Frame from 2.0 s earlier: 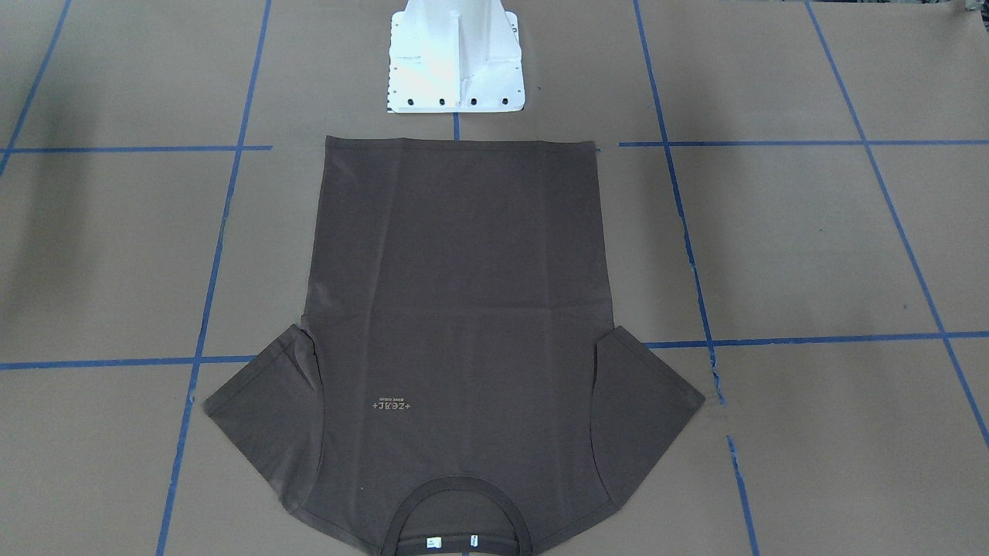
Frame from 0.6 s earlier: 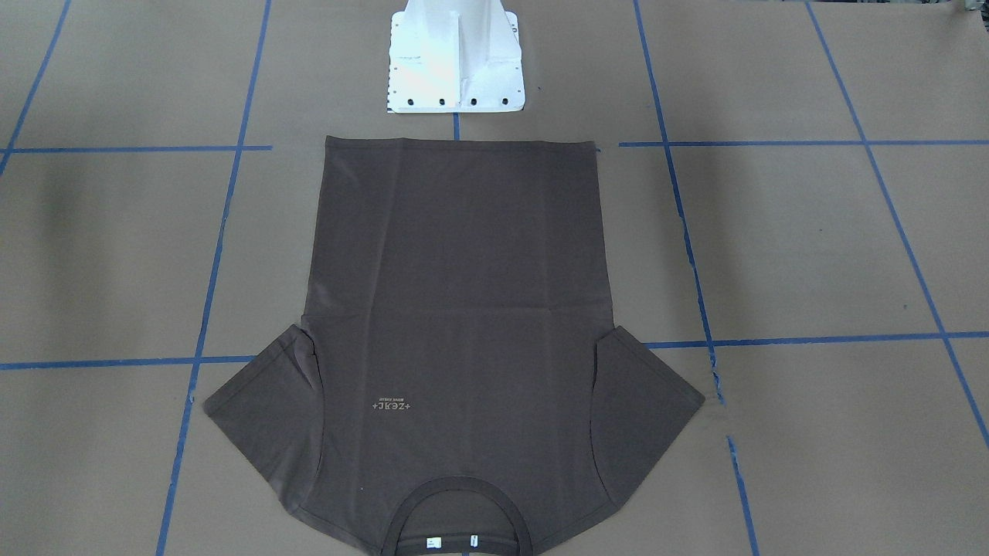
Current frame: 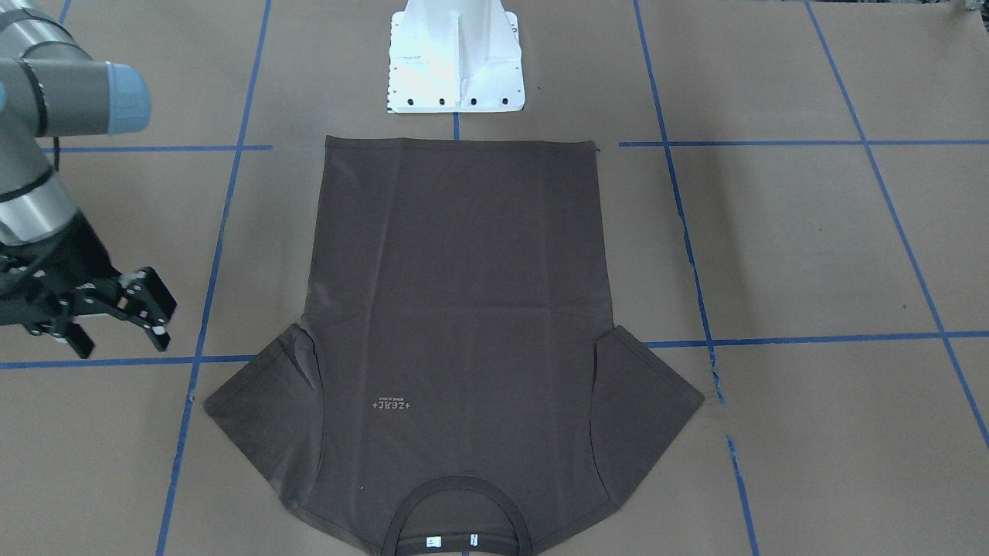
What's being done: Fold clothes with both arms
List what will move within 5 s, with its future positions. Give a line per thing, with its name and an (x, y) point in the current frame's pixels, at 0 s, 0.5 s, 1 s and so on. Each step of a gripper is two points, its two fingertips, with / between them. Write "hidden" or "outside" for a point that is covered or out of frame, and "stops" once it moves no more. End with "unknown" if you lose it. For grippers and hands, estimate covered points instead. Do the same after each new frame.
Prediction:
robot's right gripper: (156, 344)/(80, 352) (227, 411)/(179, 416) (234, 420)/(197, 424) (240, 417)/(203, 420) (241, 416)/(203, 419) (237, 417)/(199, 420) (238, 416)/(200, 419) (238, 416)/(207, 418) (226, 420)/(226, 420) (252, 400)/(251, 400) (338, 406)/(338, 406)

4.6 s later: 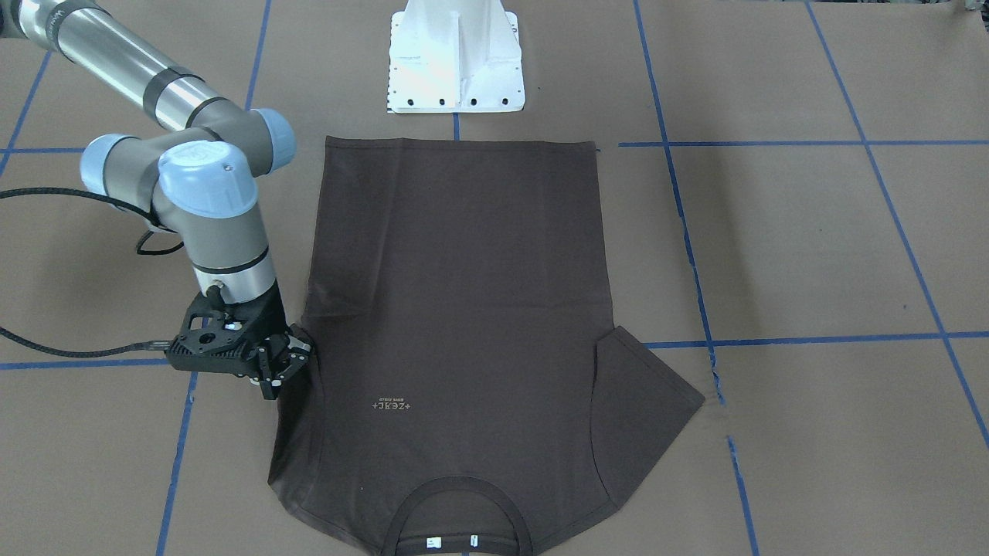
robot's left gripper: outside outside outside outside (913, 325)/(855, 306) (766, 395)/(733, 392) (728, 404)/(696, 403) (713, 399)/(682, 397) (716, 401)/(686, 400) (712, 400)/(684, 400) (705, 398)/(680, 397)
robot's right gripper: (273, 397)/(272, 397) (353, 410)/(353, 410) (385, 411)/(378, 410) (369, 413)/(304, 411) (154, 367)/(68, 384) (50, 334)/outside stops

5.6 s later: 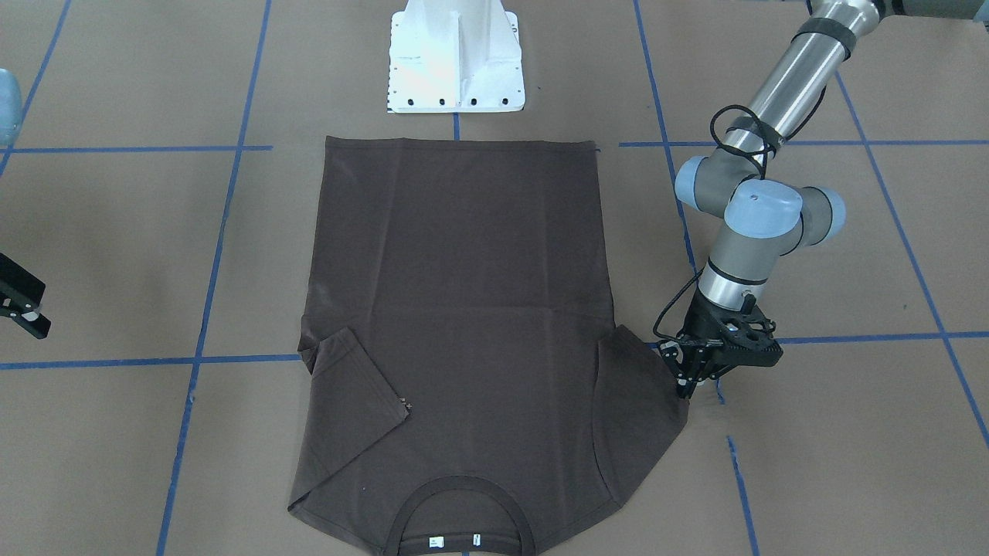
robot's left gripper: (682, 395)/(681, 395) (633, 391)/(632, 391) (581, 389)/(579, 389) (582, 388)/(560, 390) (605, 341)/(546, 336) (586, 264)/(534, 258) (585, 185)/(541, 180) (598, 160)/(567, 159) (597, 152)/(568, 151) (591, 152)/(571, 151) (577, 144)/(576, 144)
robot's right gripper: (43, 334)/outside (43, 333)/outside (43, 333)/outside (50, 333)/outside (169, 302)/(97, 305) (305, 198)/(250, 197) (342, 143)/(292, 142) stops

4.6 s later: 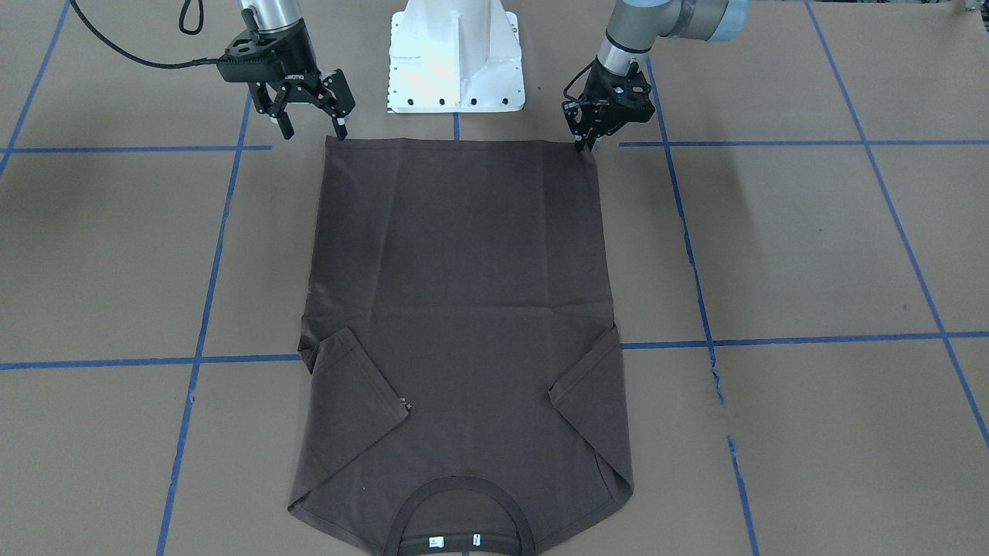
dark brown T-shirt: (462, 346) (462, 346) (462, 346) (462, 346) (461, 345) (461, 344) (462, 321) (464, 297) (465, 279) (467, 318) (469, 322)
robot's left gripper: (586, 152)/(575, 151) (575, 141)/(574, 141) (570, 139)/(569, 139) (567, 137)/(566, 137) (568, 138)/(567, 138) (561, 134)/(560, 133) (551, 47)/(550, 46) (564, 28)/(563, 28) (603, 124)/(602, 124) (616, 254)/(615, 254) (631, 347)/(629, 347)
robot's right gripper: (343, 140)/(293, 139) (349, 139)/(301, 138) (348, 150)/(317, 147) (347, 151)/(317, 148) (340, 151)/(328, 150) (333, 145)/(332, 145) (314, 75)/(313, 75) (307, 68)/(305, 67) (305, 161)/(303, 161) (287, 265)/(285, 264) (303, 378)/(301, 378)

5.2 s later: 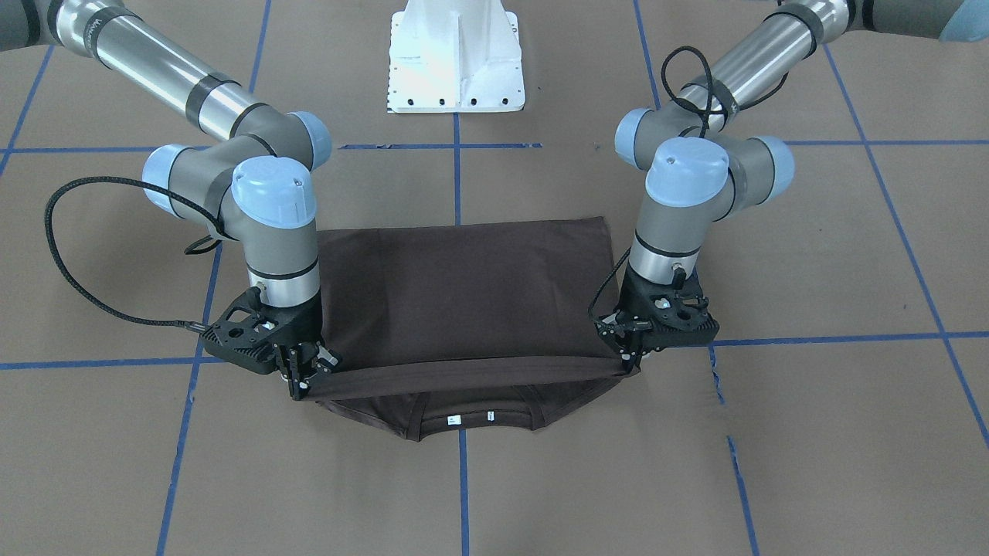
dark brown T-shirt: (470, 324) (470, 325) (470, 326) (470, 326) (470, 326) (470, 326) (470, 326) (471, 327) (528, 354) (556, 376) (578, 397)
robot's left gripper: (630, 368)/(629, 368) (633, 377)/(631, 377) (657, 313)/(622, 308) (625, 246)/(584, 242) (607, 240)/(585, 239) (614, 238)/(593, 237) (600, 230)/(591, 230) (600, 233)/(599, 233) (689, 314)/(689, 314) (738, 455)/(737, 455) (758, 474)/(732, 471)
robot's right gripper: (302, 395)/(300, 395) (305, 403)/(292, 398) (324, 374)/(268, 365) (321, 364)/(261, 357) (320, 365)/(260, 357) (316, 365)/(256, 357) (312, 365)/(253, 356) (312, 365)/(253, 357) (310, 366)/(251, 358) (308, 368)/(248, 360) (319, 369)/(259, 360)

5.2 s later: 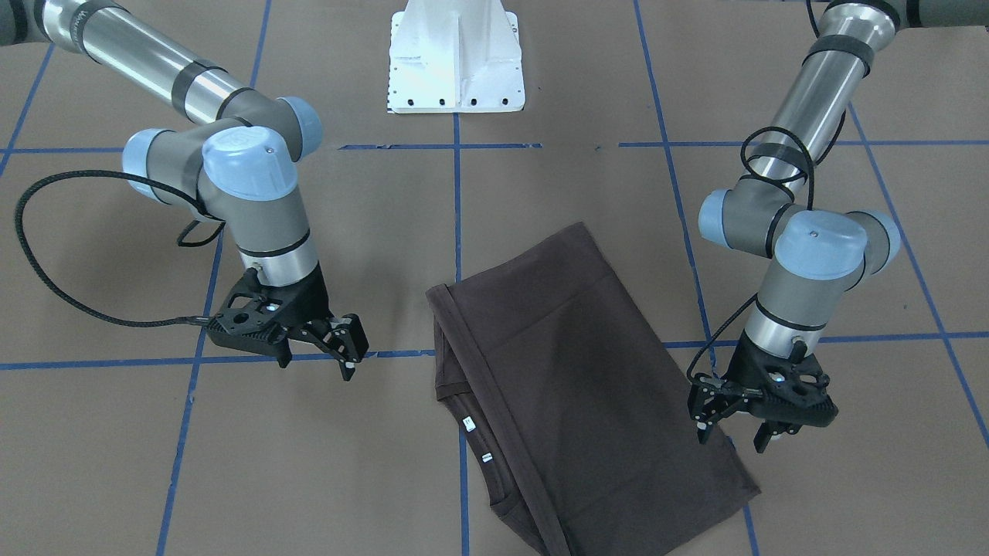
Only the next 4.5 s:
dark brown T-shirt: (587, 406) (587, 406) (587, 406) (587, 406) (587, 406) (587, 406) (568, 395) (516, 364) (469, 336) (462, 331)
robot's left gripper: (752, 451)/(708, 443) (760, 427)/(697, 415) (760, 425)/(698, 413) (759, 425)/(697, 413) (759, 424)/(697, 412) (761, 422)/(700, 411) (749, 418)/(689, 406) (733, 413)/(673, 399) (729, 411)/(669, 397) (724, 409)/(665, 395)
robot's right gripper: (347, 376)/(289, 365) (419, 387)/(378, 377) (457, 381)/(426, 373) (457, 375)/(429, 368) (455, 371)/(432, 365) (447, 368)/(438, 366) (439, 355)/(438, 355) (388, 296)/(387, 296) (368, 245)/(368, 245) (372, 228)/(356, 228)

